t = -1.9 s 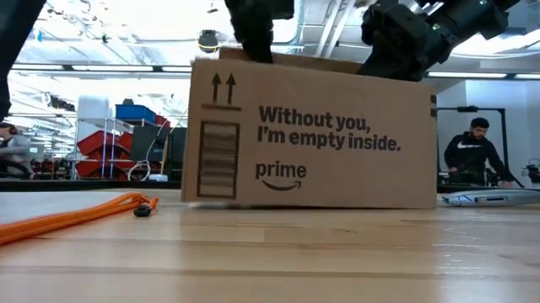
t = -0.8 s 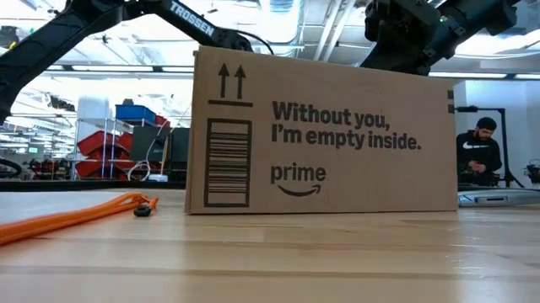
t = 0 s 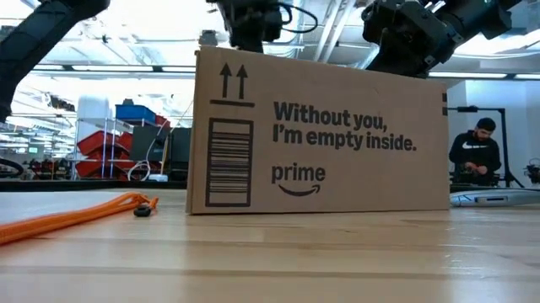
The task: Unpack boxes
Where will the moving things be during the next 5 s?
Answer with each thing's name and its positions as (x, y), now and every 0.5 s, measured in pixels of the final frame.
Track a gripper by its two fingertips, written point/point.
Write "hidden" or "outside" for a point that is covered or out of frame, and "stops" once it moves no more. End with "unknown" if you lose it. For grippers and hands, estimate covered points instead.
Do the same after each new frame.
brown cardboard Prime box: (316, 136) (314, 126) (311, 122) (316, 124) (306, 129) (285, 127) (257, 131) (253, 132) (227, 124) (232, 128) (264, 109)
white mesh pouch with orange trim: (46, 212) (46, 212) (46, 212) (46, 212) (46, 212) (43, 211) (37, 209) stops
left gripper: (252, 87)/(259, 87) (275, 88)/(282, 88) (273, 97)/(280, 97) (269, 121)/(276, 121) (268, 143)/(275, 143) (266, 145)/(272, 145) (264, 142)/(270, 142) (263, 143)/(269, 143) (262, 142)/(268, 142) (262, 141)/(269, 141) (263, 154)/(270, 154)
right gripper: (348, 91)/(355, 95) (363, 88)/(370, 93) (376, 89)/(383, 93) (383, 95)/(389, 99) (374, 95)/(381, 98) (358, 94)/(364, 97) (356, 90)/(362, 92) (361, 96)/(368, 98) (361, 88)/(368, 90) (374, 56)/(381, 56) (359, 25)/(366, 28)

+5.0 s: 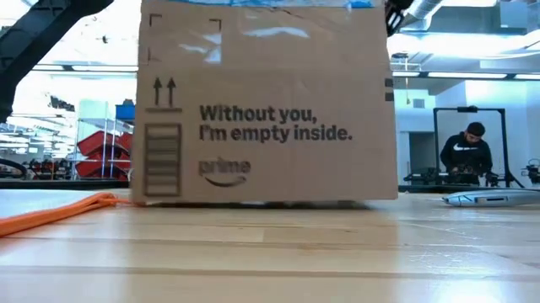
brown cardboard Prime box: (264, 109) (257, 117) (260, 136) (246, 114) (246, 114) (246, 114) (255, 111) (263, 109) (241, 112) (228, 114) (222, 114)
left gripper: (263, 154)/(270, 154) (264, 160)/(270, 160) (262, 157)/(268, 157) (249, 146)/(256, 146) (249, 142)/(256, 142) (249, 139)/(256, 139) (255, 119)/(262, 119) (279, 77)/(285, 77) (328, 55)/(334, 52) (353, 63)/(359, 59) (350, 80)/(356, 77)
right gripper: (359, 25)/(366, 28) (370, 36)/(378, 38) (405, 143)/(414, 144) (440, 96)/(450, 96) (402, 73)/(411, 74) (370, 64)/(377, 65) (374, 95)/(380, 96) (378, 117)/(384, 119) (356, 113)/(361, 117) (384, 87)/(391, 90) (398, 63)/(405, 64)

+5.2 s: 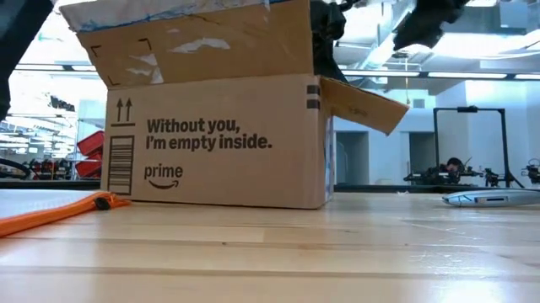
brown cardboard Prime box: (218, 114) (210, 114) (202, 114) (201, 114) (207, 114) (221, 112) (229, 111) (247, 111) (322, 112) (326, 112) (330, 112)
left gripper: (348, 88)/(354, 84) (295, 92)/(301, 89) (243, 96)/(249, 93) (228, 106)/(235, 103) (230, 103)/(236, 101) (234, 90)/(240, 88) (238, 79)/(244, 76) (243, 79)/(250, 77) (250, 96)/(257, 93) (232, 113)/(239, 110) (218, 127)/(224, 123)
right gripper: (389, 54)/(395, 56) (343, 48)/(350, 51) (296, 42)/(304, 47) (276, 83)/(283, 86) (276, 114)/(285, 116) (293, 102)/(301, 104) (309, 75)/(317, 77) (328, 55)/(335, 57) (393, 56)/(402, 59) (397, 63)/(405, 66) (399, 64)/(407, 66)

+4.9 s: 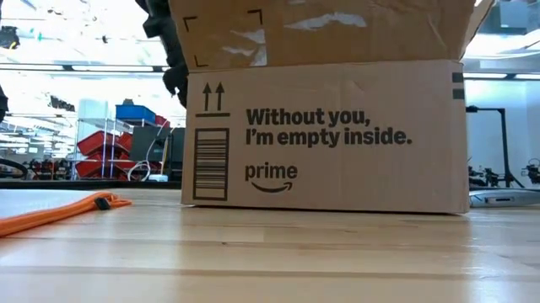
brown cardboard Prime box: (326, 112) (349, 112) (373, 112) (366, 112) (354, 112) (354, 112) (353, 112) (363, 112) (381, 113) (386, 113) (386, 113)
left gripper: (216, 127)/(223, 124) (224, 125)/(231, 121) (233, 123)/(239, 118) (224, 114)/(230, 110) (213, 107)/(219, 103) (207, 107)/(213, 103) (201, 108)/(207, 103) (195, 106)/(202, 102) (191, 103)/(197, 100) (158, 71)/(165, 69) (116, 112)/(124, 111)
right gripper: (397, 63)/(405, 66) (408, 67)/(417, 69) (420, 71)/(428, 73) (418, 72)/(426, 74) (413, 72)/(422, 74) (413, 72)/(422, 74) (413, 72)/(422, 74) (420, 72)/(428, 74) (430, 72)/(439, 74) stops

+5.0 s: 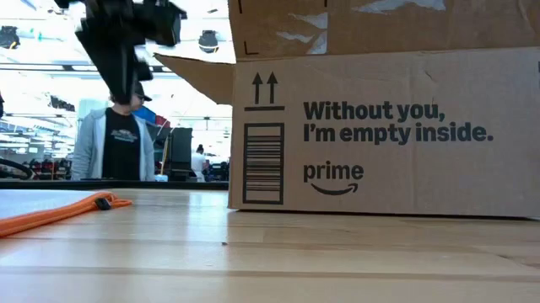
white mesh pouch with orange trim: (35, 208) (37, 209) (39, 211) (46, 179) (70, 154) (93, 142) (98, 129) (118, 123) (120, 121) (116, 120) (134, 106)
left gripper: (121, 104)/(129, 104) (83, 172)/(90, 170) (79, 196)/(88, 194) (89, 126)/(96, 124) (95, 59)/(102, 56) (107, 25)/(113, 22) (100, 3)/(106, 1) (125, 6)/(131, 5) (128, 5)/(134, 3) (129, 4)/(135, 2) (114, 11)/(120, 8)
right gripper: (430, 72)/(439, 74) (430, 72)/(439, 74) (430, 72)/(439, 74) (424, 65)/(433, 68) (391, 41)/(398, 47) (318, 18)/(323, 30) (245, 13)/(249, 29) (185, 13)/(191, 30) (172, 12)/(182, 32) (171, 20)/(177, 34) (173, 18)/(175, 23)

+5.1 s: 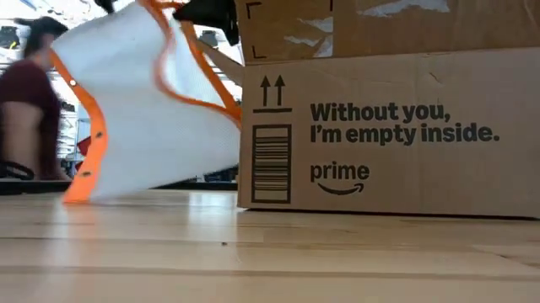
white mesh pouch with orange trim: (143, 101) (169, 114) (162, 117) (155, 113) (159, 114) (164, 117) (166, 118) (165, 96) (134, 79) (130, 90) (135, 90)
left gripper: (108, 13)/(114, 11) outside outside outside outside outside (170, 23)/(175, 19) (157, 24)/(162, 21) outside (104, 17)/(110, 13) (105, 15)/(110, 12)
right gripper: (173, 14)/(175, 19) (184, 31)/(187, 36) (182, 28)/(185, 34) (180, 26)/(184, 32) (181, 27)/(185, 33) (182, 29)/(186, 35) (183, 30)/(187, 36) (185, 27)/(189, 32) outside outside outside

